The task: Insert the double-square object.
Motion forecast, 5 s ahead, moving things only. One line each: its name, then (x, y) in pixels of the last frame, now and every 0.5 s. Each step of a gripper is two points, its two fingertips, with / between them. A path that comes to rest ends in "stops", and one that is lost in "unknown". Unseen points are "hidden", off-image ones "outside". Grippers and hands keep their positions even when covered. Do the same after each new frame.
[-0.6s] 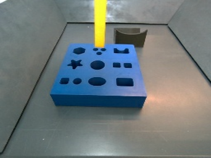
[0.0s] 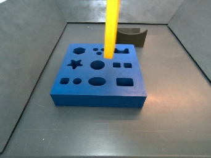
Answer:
yellow double-square peg: (111, 24) (115, 26) (117, 26) (117, 26) (123, 28) (126, 29) (126, 31) (126, 35) (125, 40) (125, 47) (126, 53)
robot gripper: outside outside (126, 5)/(116, 3) (123, 6)/(118, 4) (126, 10)/(125, 7) (129, 13)/(128, 10) (128, 16)/(128, 13) (128, 21)/(128, 17) (127, 27)/(127, 23) (127, 35)/(127, 31) (127, 44)/(127, 40)

